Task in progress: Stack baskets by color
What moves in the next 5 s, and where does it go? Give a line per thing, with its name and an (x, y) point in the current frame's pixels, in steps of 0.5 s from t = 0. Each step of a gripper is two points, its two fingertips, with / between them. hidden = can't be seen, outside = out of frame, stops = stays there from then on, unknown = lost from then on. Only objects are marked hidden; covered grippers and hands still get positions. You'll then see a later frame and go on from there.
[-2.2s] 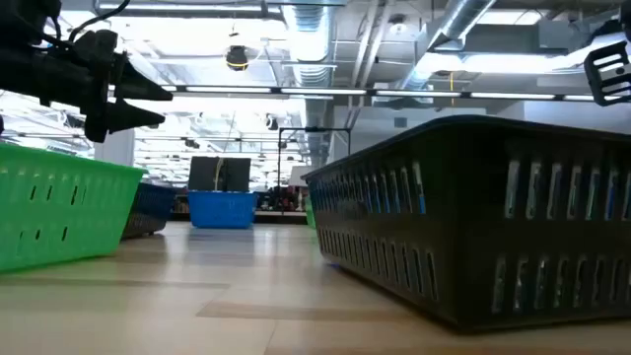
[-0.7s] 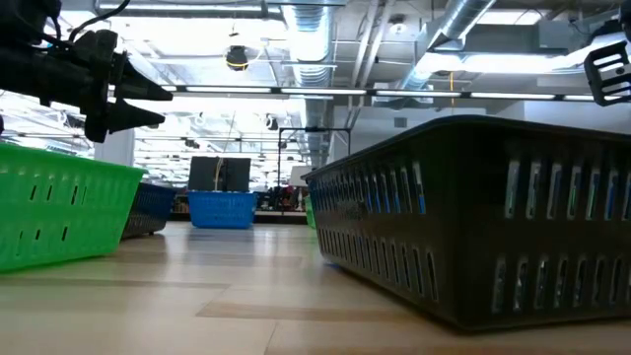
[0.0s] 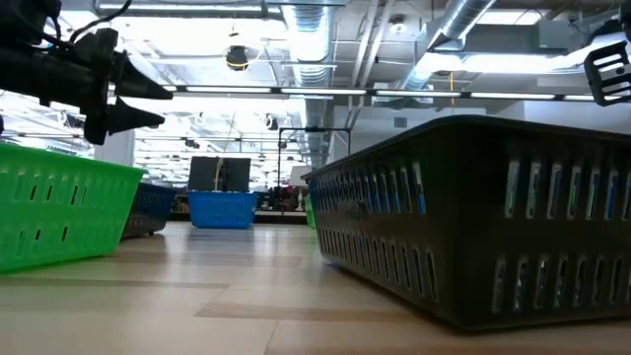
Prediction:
robot's left gripper: (164, 120)/(171, 98) (162, 125)/(171, 97) (160, 126)/(170, 98) (161, 123)/(170, 93) (164, 95)/(167, 61) (164, 99)/(168, 66) (162, 107)/(169, 76) (162, 110)/(169, 78) (162, 61)/(156, 26) (162, 60)/(155, 24) (165, 53)/(157, 17)

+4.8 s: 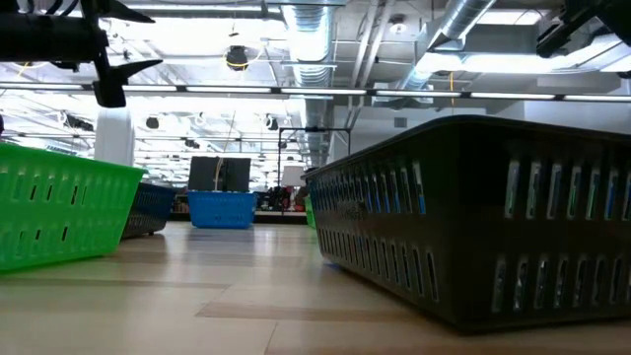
blue plastic basket: (223, 209) (223, 209) (223, 209) (223, 209) (223, 209) (223, 209) (223, 209) (223, 209) (223, 209) (227, 209) (237, 209)
blue plastic basket: (380, 208) (380, 208) (380, 208) (380, 208) (380, 208) (376, 206) (351, 191) (289, 162) (228, 132) (238, 169) (240, 195)
robot's left gripper: (162, 58)/(155, 22) (177, 21)/outside (205, 15)/outside (175, 52)/(196, 23) (158, 61)/(180, 36) (152, 66)/(175, 44) (142, 74)/(166, 55) (137, 81)/(160, 65) (133, 76)/(156, 59) stops
robot's right gripper: outside outside (487, 38)/(494, 57) (426, 115)/(447, 131) (392, 186)/(419, 197) (393, 211)/(411, 217) (378, 179)/(379, 179) (290, 104)/(290, 105) (245, 139)/(246, 140) (256, 172)/(257, 173) (254, 172)/(266, 178)

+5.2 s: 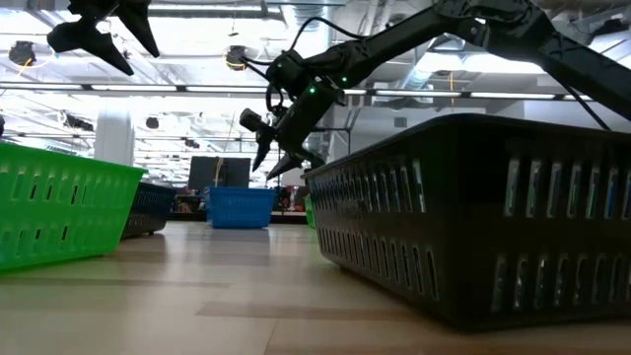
robot's left gripper: (136, 74)/(158, 58) (138, 73)/(160, 55) (164, 57)/(181, 33) (176, 56)/(191, 28) (185, 67)/(201, 41) (190, 62)/(204, 33) stops
robot's right gripper: (253, 170)/(268, 179) (287, 117)/(301, 125) (408, 45)/(422, 51) (525, 32)/(548, 42) outside outside outside outside outside outside outside

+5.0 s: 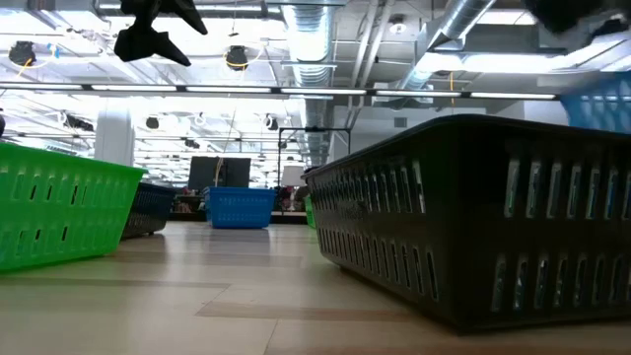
blue plastic basket: (241, 209) (241, 209) (241, 209) (246, 207) (260, 208) (268, 210) stops
blue plastic basket: (242, 205) (242, 205) (242, 205) (247, 203) (260, 203) (268, 204) stops
blue plastic basket: (616, 123) (451, 76) (288, 133) (253, 153) (259, 173) (266, 180) (269, 180) (270, 184) (271, 200) stops
robot's left gripper: (191, 63)/(206, 35) (183, 56)/(195, 27) (176, 51)/(190, 24) (176, 52)/(191, 25) (177, 52)/(192, 27) stops
robot's right gripper: outside (418, 41)/(418, 42) (278, 99)/(279, 100) (237, 126)/(239, 127) (245, 150)/(249, 151) (256, 155)/(268, 157) (267, 147)/(281, 150) (273, 164)/(283, 167) (272, 164)/(273, 164) (330, 110)/(339, 114) (438, 42)/(458, 50)

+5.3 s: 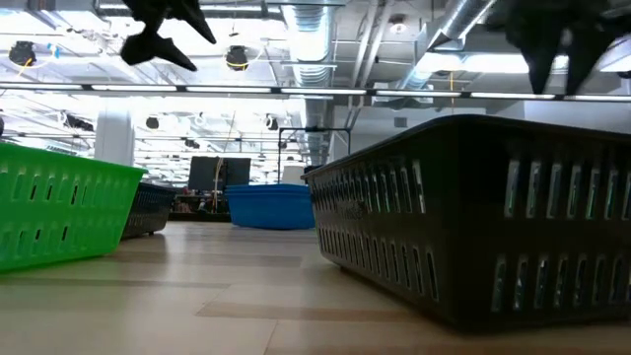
robot's left gripper: (199, 69)/(216, 44) (218, 80)/(235, 55) (217, 81)/(234, 56) (218, 77)/(233, 49) (221, 75)/(236, 47) (227, 71)/(245, 44) stops
robot's right gripper: (540, 95)/(572, 95) (578, 189)/(619, 189) (592, 209)/(602, 210) (492, 134)/(494, 135) (401, 122)/(401, 123) (366, 162)/(366, 163) (362, 170)/(363, 171) (366, 172)/(368, 173) (365, 172)/(368, 174) (364, 172)/(371, 175) (372, 181)/(378, 184)

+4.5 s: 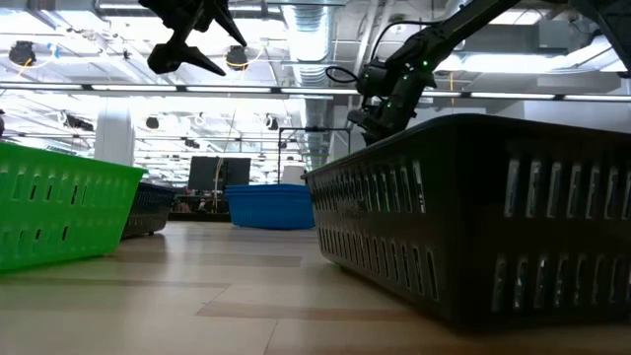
robot's left gripper: (226, 73)/(245, 47) (226, 73)/(245, 47) (226, 73)/(245, 47) (226, 73)/(245, 47) (226, 74)/(245, 48) (226, 74)/(245, 48) (226, 75)/(244, 49) (210, 75)/(229, 45) (106, 98)/(139, 83) (61, 163)/(108, 147) (123, 197)/(166, 173)
robot's right gripper: (364, 172)/(371, 175) (372, 181)/(378, 184) (369, 176)/(370, 177) (368, 175)/(369, 175) (368, 175)/(369, 176) (369, 193)/(370, 193) (367, 193)/(374, 195) (378, 140)/(390, 148) (405, 106)/(418, 115) (418, 112)/(431, 121) (418, 111)/(430, 120)

